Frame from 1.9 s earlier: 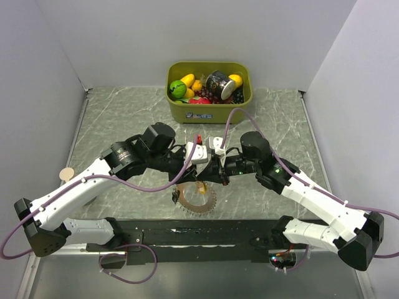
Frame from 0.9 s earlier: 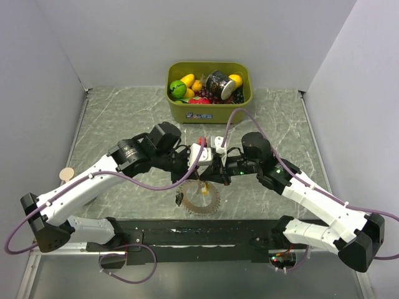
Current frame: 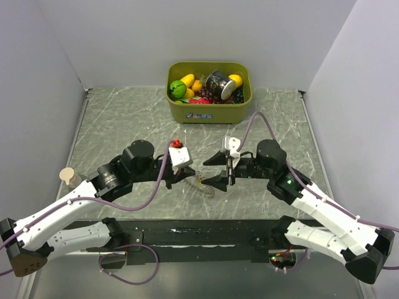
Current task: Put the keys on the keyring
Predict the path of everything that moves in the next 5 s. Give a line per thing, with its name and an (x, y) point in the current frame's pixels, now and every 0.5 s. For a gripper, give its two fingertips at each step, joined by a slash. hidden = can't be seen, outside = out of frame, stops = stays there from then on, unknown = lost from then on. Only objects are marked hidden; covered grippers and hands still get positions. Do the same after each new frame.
toothed metal keyring disc: (200, 185) (198, 186) (200, 183) (203, 179) (198, 178) (197, 178) (199, 178) (196, 177) (198, 179) (200, 185) (202, 187)
key with yellow tag: (199, 181) (197, 177) (197, 175) (198, 172) (198, 170) (197, 170) (197, 170) (200, 171) (197, 172) (198, 177) (199, 180)
robot's left gripper: (195, 173)/(195, 173) (194, 171)/(194, 171) (195, 168)/(195, 168) (195, 167)/(195, 167) (194, 164)/(194, 164) (194, 164)/(194, 164) (193, 163)/(193, 163) (192, 164)/(192, 164) (193, 165)/(193, 165) (196, 169)/(196, 169) (198, 171)/(198, 171)
robot's right gripper: (201, 181)/(203, 164) (203, 177)/(206, 160) (202, 174)/(203, 163) (198, 162)/(201, 154) (195, 161)/(199, 157) (196, 162)/(198, 160) (198, 161)/(198, 161) (199, 160)/(199, 160) (199, 168)/(207, 158) (201, 172)/(204, 159) (197, 175)/(198, 164)

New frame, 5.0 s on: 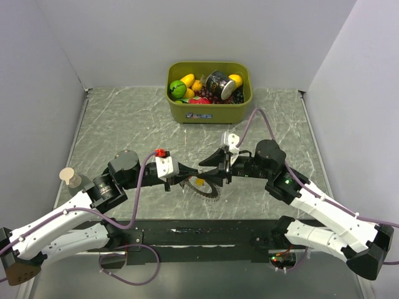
toothed metal keyring disc: (202, 188) (200, 190) (198, 190) (200, 191) (202, 193) (203, 194) (204, 194) (203, 189) (201, 183) (200, 177) (200, 174)
key with yellow tag: (199, 181) (202, 184) (202, 184) (200, 184) (199, 185) (201, 186) (201, 186) (200, 181) (200, 174) (199, 168) (199, 167)
robot's left gripper: (198, 172)/(198, 172) (198, 172)/(198, 172) (197, 173)/(197, 173) (197, 174)/(197, 174) (196, 169)/(197, 176) (200, 173)/(201, 179) (202, 178)/(202, 178) (199, 173)/(199, 173) (197, 162)/(197, 162) (197, 160)/(197, 160) (196, 159)/(196, 159)
robot's right gripper: (197, 175)/(198, 164) (199, 175)/(200, 166) (199, 172)/(199, 172) (199, 173)/(199, 173) (200, 177)/(200, 177) (201, 178)/(201, 178) (202, 178)/(202, 178) (204, 174)/(208, 157) (203, 166)/(209, 151) (199, 159)/(207, 151) (201, 158)/(201, 158)

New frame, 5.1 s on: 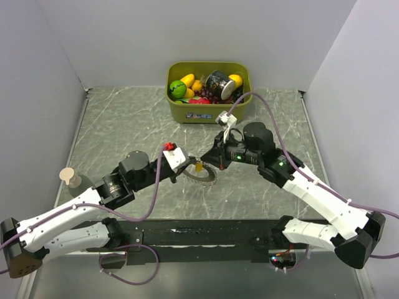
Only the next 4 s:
toothed metal keyring disc: (199, 173) (194, 175) (196, 178) (198, 175) (205, 180) (222, 178) (221, 181) (219, 186) (217, 189)
key with yellow tag: (199, 166) (196, 168) (194, 166) (193, 166) (200, 174) (217, 172) (215, 178) (212, 184) (209, 189)
robot's left gripper: (195, 158)/(195, 158) (194, 161)/(194, 161) (193, 160)/(193, 160) (193, 159)/(193, 159) (202, 166)/(202, 166) (220, 165)/(220, 165) (217, 175)/(217, 175) (203, 186)/(203, 186) (192, 174)/(206, 189)
robot's right gripper: (201, 158)/(201, 158) (198, 159)/(198, 159) (196, 163)/(200, 158) (206, 161)/(220, 147) (219, 163)/(235, 148) (224, 164)/(241, 150) (221, 169)/(238, 157) (215, 171)/(230, 159) (213, 171)/(228, 159)

